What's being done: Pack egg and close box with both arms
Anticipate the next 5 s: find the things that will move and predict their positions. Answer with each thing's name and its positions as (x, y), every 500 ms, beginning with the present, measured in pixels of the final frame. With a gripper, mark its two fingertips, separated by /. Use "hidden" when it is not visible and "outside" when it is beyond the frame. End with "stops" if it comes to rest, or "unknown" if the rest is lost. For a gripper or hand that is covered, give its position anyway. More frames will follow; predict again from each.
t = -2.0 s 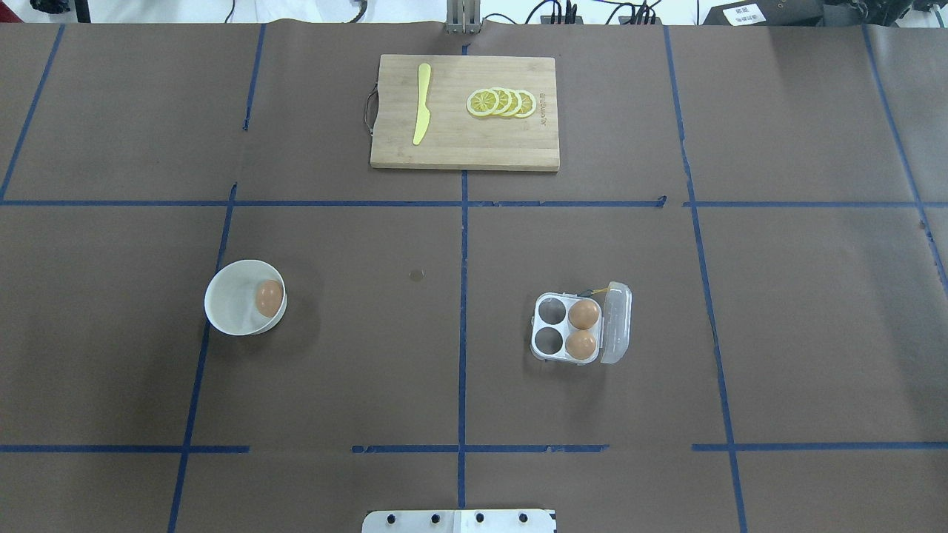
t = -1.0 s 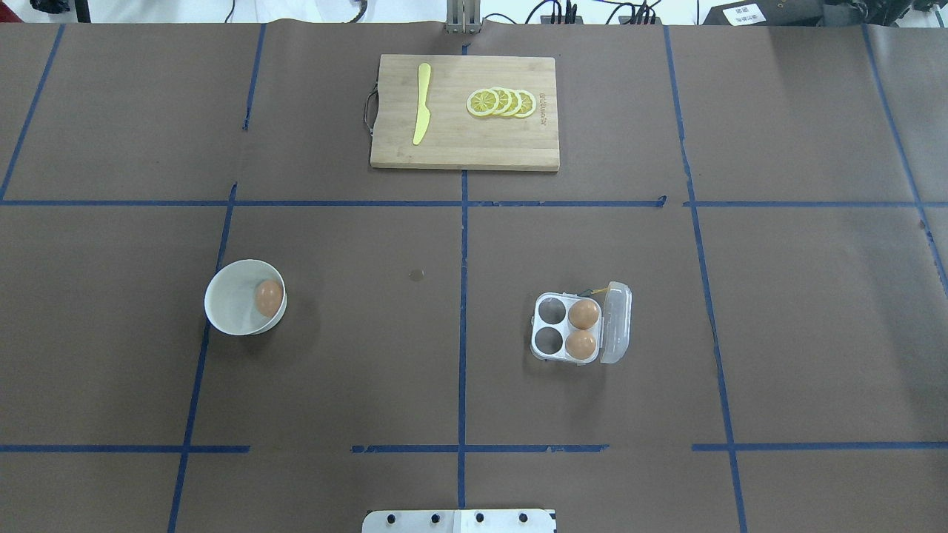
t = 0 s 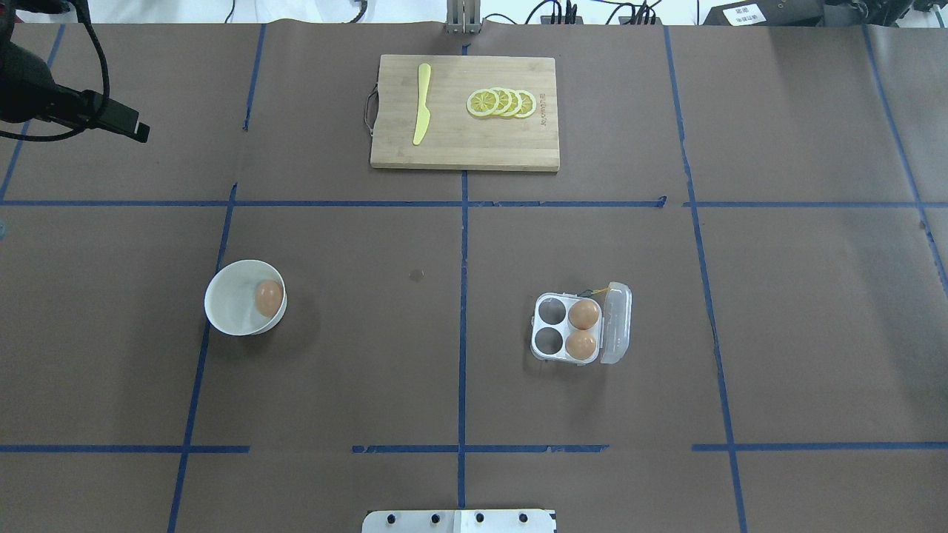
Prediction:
robot's left gripper: (86, 126)/(145, 136) (159, 209)/(218, 199) (189, 269)/(247, 256) (209, 295)/(257, 286) (222, 293)/(264, 285) (228, 293)/(270, 285) (234, 297)/(275, 290) (239, 307)/(280, 300) (239, 308)/(280, 302) (244, 306)/(275, 301) (243, 302)/(271, 297)

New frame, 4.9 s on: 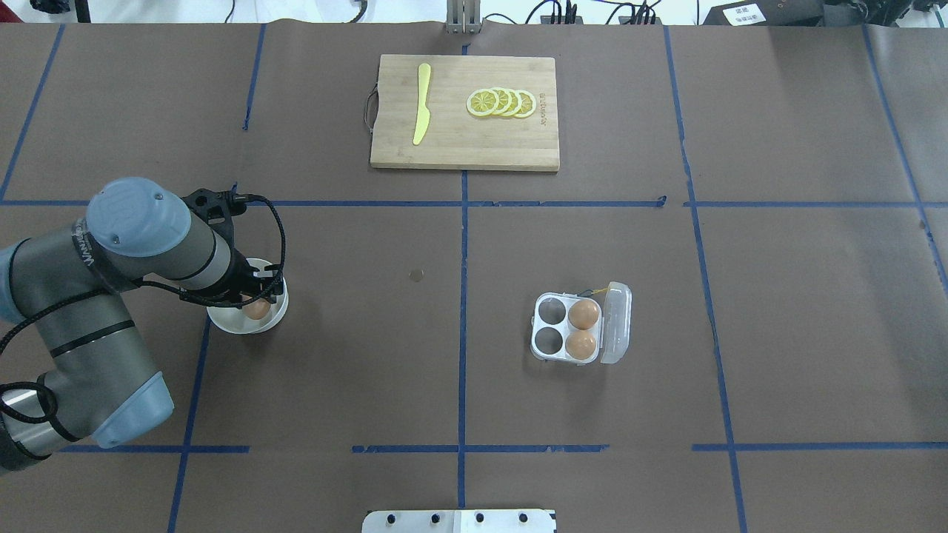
brown egg: (256, 305) (250, 295) (257, 272) (384, 257) (514, 288) (549, 301) (554, 308) stops
robot's left gripper: (244, 303)/(272, 299) (225, 291)/(255, 286) (272, 253)/(304, 247) (393, 245)/(422, 239) (505, 286)/(533, 281) (543, 305)/(570, 301) (547, 317)/(575, 313) (532, 319)/(587, 312) (523, 287)/(579, 278) (453, 238)/(511, 233) (354, 178)/(417, 181)
robot's right gripper: outside outside outside outside outside outside outside outside outside outside (839, 206)/(896, 213)

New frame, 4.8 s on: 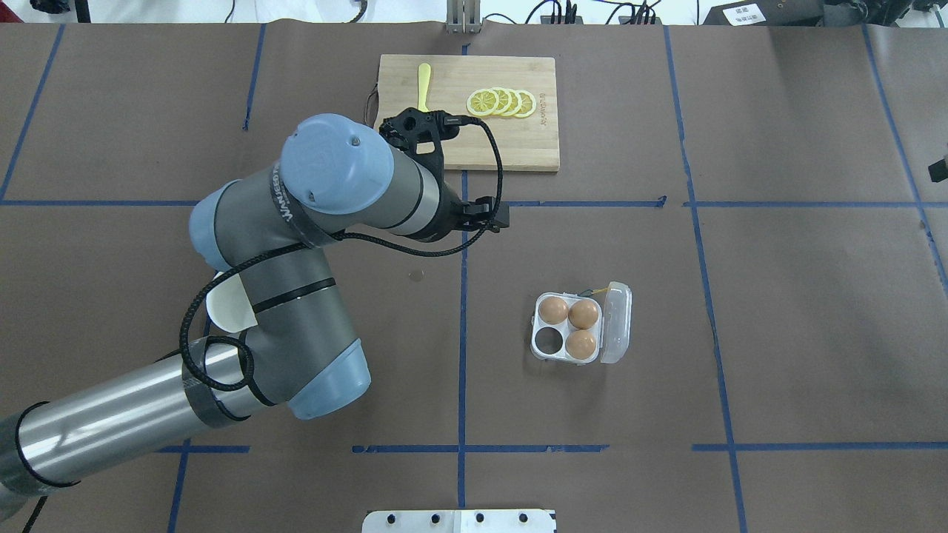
robot's left gripper: (406, 213)/(467, 212) (291, 125)/(359, 132) (172, 54)/(245, 70) (101, 30)/(176, 54) (80, 25)/(156, 51) (73, 29)/(149, 54) (59, 70)/(131, 92) outside/(15, 114) outside outside outside
robot's right gripper: (892, 188)/outside (790, 236)/(844, 244) (679, 307)/(729, 318) (658, 336)/(676, 340) (611, 331)/(611, 331) (538, 318)/(538, 318) (518, 300)/(543, 305) (563, 217)/(622, 233) (701, 164)/(764, 167) (886, 164)/(945, 154) outside

